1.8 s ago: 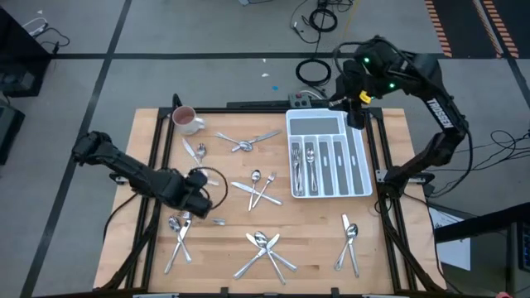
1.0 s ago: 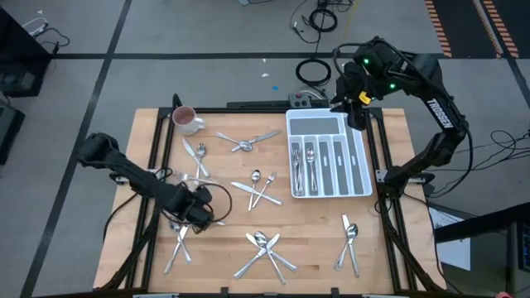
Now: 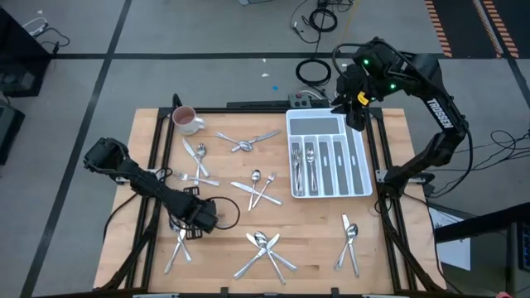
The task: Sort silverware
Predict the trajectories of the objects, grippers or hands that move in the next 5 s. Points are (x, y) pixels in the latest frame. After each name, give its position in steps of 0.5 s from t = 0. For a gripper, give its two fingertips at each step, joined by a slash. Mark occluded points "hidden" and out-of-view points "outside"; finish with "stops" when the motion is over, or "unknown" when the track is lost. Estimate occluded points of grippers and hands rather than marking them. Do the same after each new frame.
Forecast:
silver fork: hidden hidden (246, 187) (264, 179) (269, 184) (271, 189) (273, 192) stops
robot's left gripper: (198, 214)/(198, 215) (211, 211)/(211, 212) (248, 175)/(248, 175) (268, 170)/(268, 171) (275, 183)/(275, 184) (280, 189)/(280, 189) stops
robot's right gripper: (331, 112)/(331, 105) (329, 109)/(329, 103) (321, 101)/(322, 97) (296, 124)/(295, 124) (293, 142)/(288, 140) (286, 154)/(280, 151) (281, 168)/(275, 165) (278, 167)/(272, 163) (278, 171)/(271, 168) (273, 168)/(272, 167) (273, 167)/(273, 167)

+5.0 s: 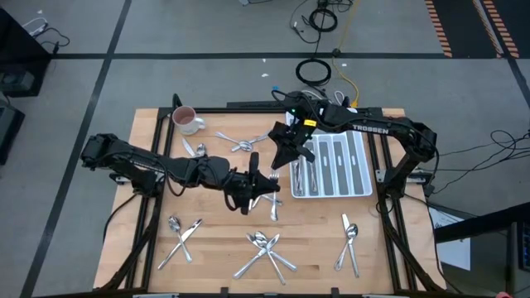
silver fork: (274, 192) (274, 185) (275, 166) (290, 153) (303, 162) (305, 169) (301, 171) stops
robot's left gripper: (280, 188)/(280, 189) (281, 184)/(280, 190) (281, 173)/(280, 181) (280, 171)/(280, 178) (274, 173)/(274, 180) (266, 175)/(267, 182) (260, 175)/(261, 182) (257, 175)/(258, 182) (256, 175)/(258, 182) (253, 174)/(255, 181) (229, 177)/(233, 183)
robot's right gripper: (273, 167)/(273, 167) (273, 154)/(273, 154) (277, 135)/(277, 135) (291, 125)/(291, 125) (308, 135)/(308, 135) (304, 145)/(304, 145) (299, 148)/(299, 148) (296, 150)/(296, 150) (295, 151)/(295, 149) (294, 143)/(293, 139) (294, 114)/(293, 108)

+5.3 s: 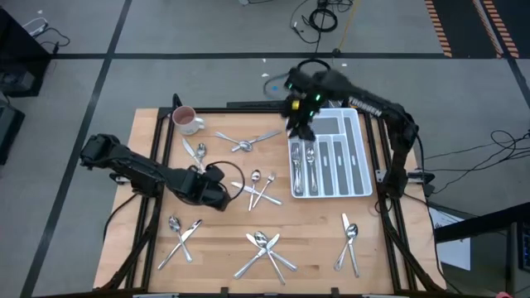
small silver fork: (264, 190) (264, 190) (264, 190) (264, 190) (264, 190) (264, 190) (277, 186) (292, 180) (307, 175) (307, 173) (303, 173)
robot's left gripper: (214, 182)/(218, 186) (206, 194)/(210, 198) (205, 194)/(210, 198) (206, 193)/(211, 197) (206, 192)/(211, 196) (207, 191)/(211, 195) stops
robot's right gripper: (288, 138)/(286, 131) (263, 170)/(259, 162) (265, 176)/(264, 168) (272, 169)/(274, 162) (271, 174)/(273, 167) (273, 172)/(273, 172) (275, 167)/(275, 167) (288, 157)/(288, 157) (315, 158)/(315, 158) (319, 156)/(319, 156) (302, 147)/(302, 147)

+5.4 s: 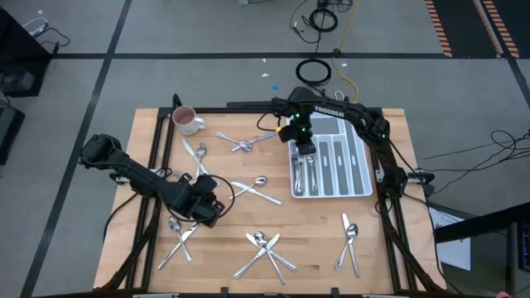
large silver spoon: (346, 246) (346, 246) (346, 246) (346, 246) (346, 246) (346, 246) (346, 246) (347, 250) (347, 249) (336, 238) (317, 222)
robot's left gripper: (208, 188)/(213, 192) (209, 186)/(213, 190) (209, 186)/(214, 190) (211, 179)/(216, 183) (213, 177)/(217, 181) (213, 177)/(217, 181) (214, 177)/(218, 182) (217, 176)/(221, 181) (219, 176)/(223, 181) (222, 177)/(226, 182) (252, 180)/(255, 185)
robot's right gripper: (303, 153)/(303, 153) (303, 150)/(302, 148) (308, 140)/(308, 134) (351, 166)/(355, 160) (352, 216)/(359, 213) (349, 234)/(357, 234) (345, 242)/(353, 241) (345, 241)/(349, 241) (345, 243)/(345, 243) (339, 238)/(339, 238) (312, 212)/(312, 212)

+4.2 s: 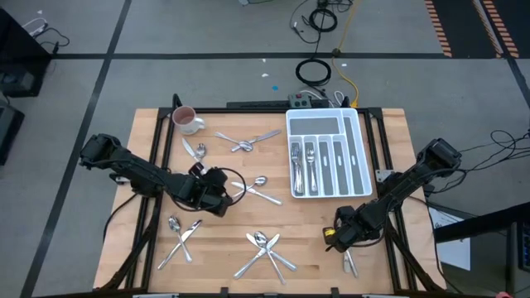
large silver spoon: (347, 247) (328, 232) (314, 221) (318, 230) (311, 226) (304, 222) (297, 219) (289, 215) (288, 209) stops
robot's left gripper: (220, 177)/(224, 181) (227, 178)/(231, 183) (270, 175)/(272, 182) (281, 174)/(279, 182) (281, 180)/(279, 188) (281, 182)/(278, 190) (280, 183)/(277, 191) (280, 184)/(277, 191) (279, 188)/(277, 192) stops
robot's right gripper: (343, 241)/(343, 241) (325, 230)/(325, 230) (313, 216)/(313, 216) (315, 225)/(315, 225) (311, 222)/(311, 222) (298, 219)/(298, 219) (290, 207)/(290, 207) (285, 211)/(285, 211) (284, 205)/(284, 205) (284, 204)/(284, 204) (282, 202)/(280, 200)

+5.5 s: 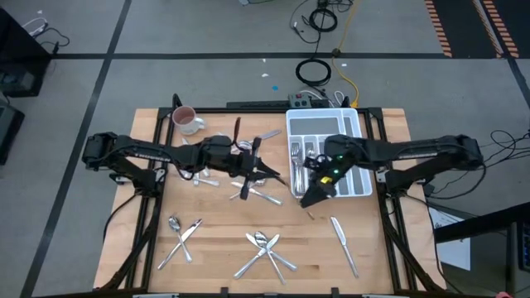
large silver spoon: (294, 196) (302, 178) (312, 164) (316, 156) (312, 163) (311, 169) stops
robot's left gripper: (280, 176)/(280, 176) (281, 154)/(281, 154) (302, 144)/(302, 144) (307, 134)/(307, 134) (302, 141)/(302, 141) (305, 154)/(305, 154) (308, 155)/(308, 155) stops
robot's right gripper: (302, 206)/(300, 203) (322, 195)/(323, 191) (327, 193)/(327, 189) (330, 193)/(329, 188) (330, 192)/(330, 186) (328, 187)/(328, 180) (327, 186)/(328, 180) (328, 164)/(336, 156) (313, 164)/(319, 154) (310, 159)/(315, 150) (310, 157)/(314, 150)

